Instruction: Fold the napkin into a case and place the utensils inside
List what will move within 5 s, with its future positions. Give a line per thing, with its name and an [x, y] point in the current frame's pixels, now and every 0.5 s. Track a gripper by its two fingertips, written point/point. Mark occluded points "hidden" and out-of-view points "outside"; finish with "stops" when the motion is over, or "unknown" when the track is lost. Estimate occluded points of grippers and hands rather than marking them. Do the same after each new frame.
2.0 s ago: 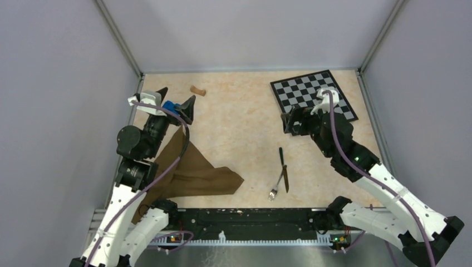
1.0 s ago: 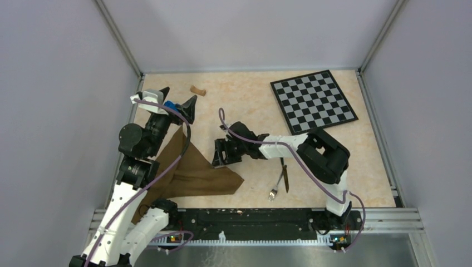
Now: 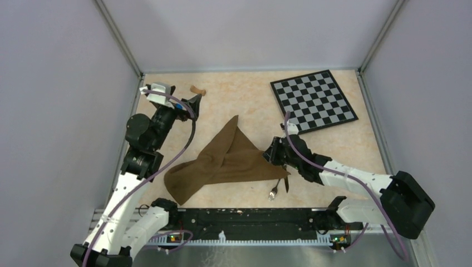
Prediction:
brown cloth napkin: [221, 162] [223, 162] [223, 162] [241, 150] [254, 140] [254, 140] [254, 140] [253, 135] [252, 130] [226, 76] [219, 118]
robot's left gripper: [176, 87]/[199, 93] [182, 89]/[205, 95] [186, 89]/[207, 96] [195, 91]/[215, 96] [199, 142]/[214, 139] [193, 142]/[203, 136] [192, 144]/[199, 138] [193, 140]/[194, 140] [182, 114]/[182, 114] [145, 34]/[145, 34] [162, 116]/[162, 116]
robot's right gripper: [263, 154]/[265, 154] [246, 126]/[262, 127] [232, 123]/[241, 125] [252, 113]/[252, 113] [275, 107]/[275, 107] [274, 105]/[274, 105] [274, 106]/[274, 106] [274, 106]/[274, 106] [267, 89]/[267, 89] [261, 26]/[261, 26] [244, 150]/[244, 150]

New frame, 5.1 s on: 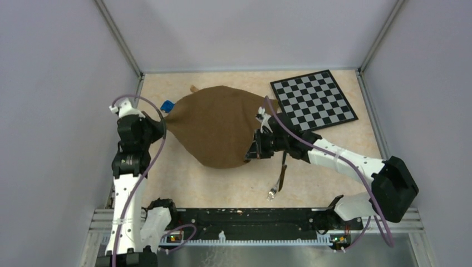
brown cloth napkin: [218, 125] [220, 138] [219, 148] [219, 152] [219, 153] [220, 157] [220, 156] [220, 156] [220, 156] [220, 156] [219, 152]
robot's left gripper: [161, 123]/[161, 123] [144, 153]/[158, 137] [185, 107]/[200, 99] [198, 94]/[211, 92] [213, 108]/[225, 107] [219, 119]/[236, 120] [199, 123]/[217, 121] [200, 128]/[217, 125] [195, 128]/[212, 124] [206, 122]/[206, 122] [191, 94]/[191, 94]
robot's right gripper: [245, 157]/[245, 157] [248, 176]/[259, 172] [242, 139]/[254, 138] [240, 143]/[251, 142] [239, 143]/[249, 142] [246, 142]/[256, 143] stops

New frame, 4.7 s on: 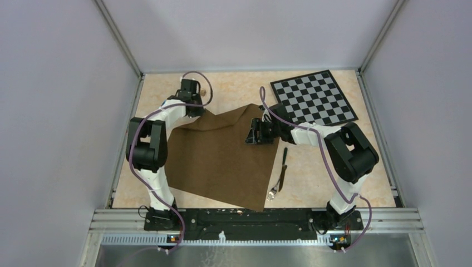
brown cloth napkin: [220, 156] [218, 150] [217, 148] [215, 145] [216, 141] stops
silver fork: [278, 183] [278, 183] [278, 183] [278, 183] [278, 183] [278, 183] [278, 183] [290, 183] [302, 181] [304, 180] [307, 178]
dark-handled gold knife: [283, 170] [283, 170] [283, 170] [283, 170] [283, 170] [283, 170] [283, 170] [287, 168] [292, 165] [294, 160] [297, 155]
blue toy car: hidden [171, 108] [165, 107] [159, 105] stops
robot's left gripper: [201, 114]/[201, 114] [189, 93]/[189, 93] [180, 96]/[180, 96] [169, 100]/[178, 95] [199, 120]/[213, 113] [199, 136]/[213, 129] [204, 139]/[218, 133] [203, 140]/[217, 134] stops
robot's right gripper: [246, 143]/[255, 143] [245, 138]/[254, 138] [250, 131]/[259, 132] [253, 128]/[264, 129] [254, 121]/[265, 121] [249, 127]/[261, 125] [251, 186]/[263, 181] [266, 183]/[279, 183] [281, 172]/[292, 174] [271, 169]/[282, 171] [278, 151]/[290, 155]

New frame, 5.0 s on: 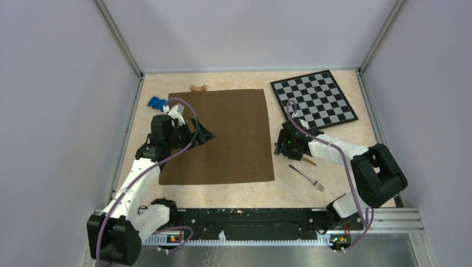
brown cloth napkin: [217, 138] [217, 138] [217, 138] [217, 138] [222, 132] [223, 131] [223, 131] [223, 130] [222, 129] [207, 147] [203, 154]
robot's left gripper: [200, 141]/[214, 136] [200, 141]/[214, 135] [198, 140]/[212, 136] [191, 147]/[207, 140] [185, 168]/[198, 155] [188, 182]/[195, 173] [183, 189]/[190, 180] [186, 187]/[190, 181] [184, 173]/[184, 173] [138, 122]/[138, 122] [145, 87]/[145, 87]
robot's right gripper: [276, 154]/[288, 157] [272, 175]/[282, 178] [269, 178]/[279, 181] [273, 177]/[273, 177] [284, 151]/[284, 151] [284, 144]/[284, 144] [284, 145]/[284, 145] [284, 145]/[284, 145] [276, 146]/[276, 146] [276, 136]/[276, 136] [276, 93]/[276, 93]

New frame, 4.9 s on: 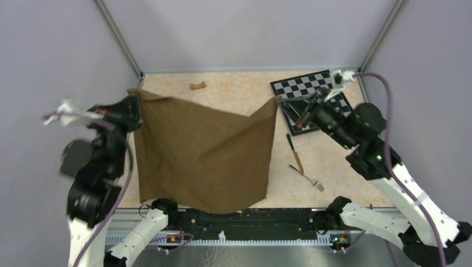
brown cloth napkin: [202, 155] [210, 144] [217, 134] [223, 129] [223, 134] [223, 137] [223, 139] [223, 141] [223, 144] stops
robot's left gripper: [136, 91]/[136, 91] [167, 97]/[167, 97] [169, 89]/[169, 89] [173, 117]/[173, 117] [174, 150]/[174, 150] [171, 155]/[171, 155] [172, 159]/[172, 159] [172, 160]/[172, 160] [173, 169]/[173, 169] [173, 170]/[173, 170] [174, 178]/[174, 178]
robot's right gripper: [278, 99]/[278, 99] [271, 93]/[271, 93] [265, 87]/[265, 87] [271, 107]/[271, 107] [273, 137]/[273, 137] [273, 145]/[273, 145] [273, 147]/[273, 147] [274, 146]/[274, 146] [275, 147]/[275, 147] [276, 148]/[276, 148] [276, 151]/[276, 151]

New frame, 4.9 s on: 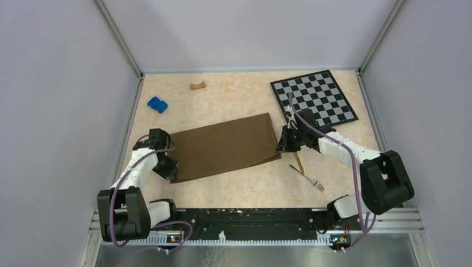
robot's left gripper: [175, 177]/[175, 177] [164, 178]/[174, 164] [182, 159]/[195, 146] [188, 131]/[198, 119] [178, 135]/[190, 123] [177, 128]/[189, 117] [175, 133]/[189, 123] [197, 124]/[208, 114] [186, 125]/[197, 115] [171, 132]/[183, 121] [173, 127]/[187, 118]
robot's right gripper: [276, 151]/[276, 151] [278, 154]/[288, 154] [266, 152]/[275, 153] [242, 116]/[253, 119] [251, 113]/[261, 117] [238, 113]/[248, 117] [250, 111]/[260, 115] [221, 116]/[229, 119] [242, 110]/[251, 114] [246, 107]/[254, 112] [249, 111]/[262, 114]

